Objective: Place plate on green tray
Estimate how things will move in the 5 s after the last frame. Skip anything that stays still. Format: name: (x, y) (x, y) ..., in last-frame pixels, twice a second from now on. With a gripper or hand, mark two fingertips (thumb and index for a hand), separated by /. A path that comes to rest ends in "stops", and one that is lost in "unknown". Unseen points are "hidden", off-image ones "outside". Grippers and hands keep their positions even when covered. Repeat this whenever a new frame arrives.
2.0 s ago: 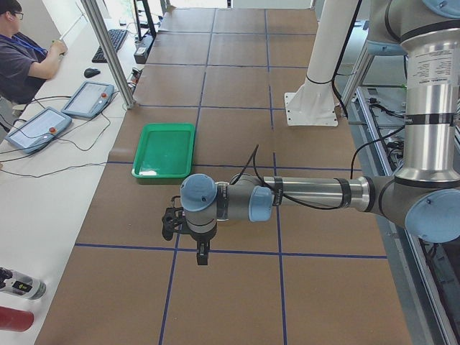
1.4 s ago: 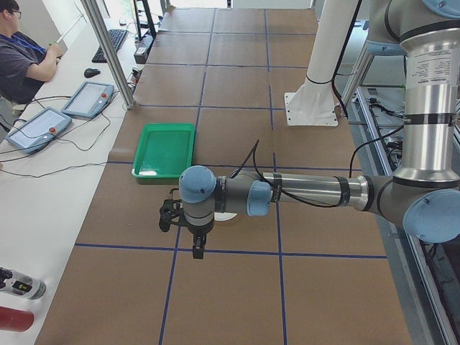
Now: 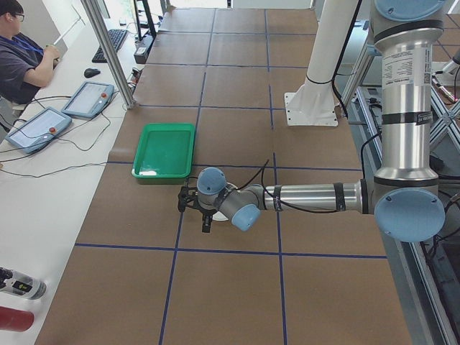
white plate with yellow utensil: (221, 201) (221, 201) (221, 201) (221, 201) (221, 201) (221, 201) (222, 200) (222, 198) (212, 184) (203, 170) (194, 158)
robot's left gripper: (205, 227)/(208, 205) (206, 230)/(209, 210) (205, 228)/(209, 210) (207, 225)/(210, 209) (210, 222)/(213, 211) (213, 221)/(214, 215) (217, 219)/(217, 217) (217, 218)/(217, 217) (218, 216)/(218, 215) (215, 206)/(215, 205) (185, 175)/(185, 174)

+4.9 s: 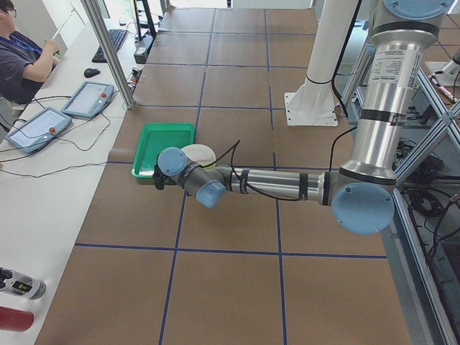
white plate with yellow utensil: (197, 160) (187, 154) (177, 149) (168, 144) (167, 145) stops
white stick with green handle: (63, 27) (70, 33) (78, 40) (85, 45) stops
human hand on the left: (53, 40)/(58, 45) (61, 44)/(66, 49) (69, 47)/(74, 52) (75, 50)/(81, 55) (70, 51)/(75, 56) (65, 52)/(70, 58) (62, 53)/(67, 59) stops
human hand on the right: (55, 58)/(58, 62) (52, 56)/(54, 62) (48, 54)/(51, 62) (46, 53)/(48, 63) (48, 59)/(49, 68) (50, 65)/(51, 73) (52, 70)/(52, 77) stops
robot's left gripper: (194, 184)/(194, 183) (172, 166)/(172, 166) (169, 161)/(169, 160) (173, 158)/(173, 158) (171, 160)/(171, 160) (170, 162)/(167, 153) (167, 154)/(167, 134) (160, 168)/(171, 149) (154, 196)/(168, 178) (179, 243)/(191, 220) (206, 264)/(213, 238)

